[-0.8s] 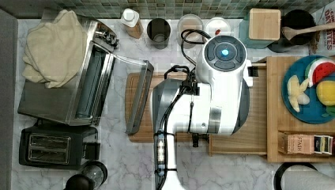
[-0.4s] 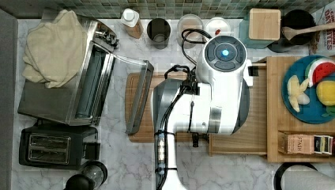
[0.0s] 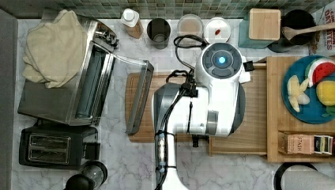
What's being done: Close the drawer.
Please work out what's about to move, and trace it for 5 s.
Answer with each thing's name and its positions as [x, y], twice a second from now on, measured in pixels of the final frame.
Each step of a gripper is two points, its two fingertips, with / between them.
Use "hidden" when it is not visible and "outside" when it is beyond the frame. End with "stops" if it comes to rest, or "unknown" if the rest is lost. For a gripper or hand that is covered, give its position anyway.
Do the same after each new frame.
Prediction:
wooden drawer with black handle: [237, 109] [237, 109] [237, 109] [237, 109] [237, 109] [237, 109] [239, 109] [249, 109] [274, 109] [288, 109] [293, 109]
gripper: [208, 89]/[203, 86] [200, 103]/[196, 101] [185, 105]/[181, 103] [181, 105]/[177, 104] [182, 106]/[178, 105] [186, 105]/[182, 105] [193, 103]/[189, 103] [202, 105]/[198, 105] [228, 105]/[224, 105] [248, 105]/[243, 106] [248, 106]/[244, 106]

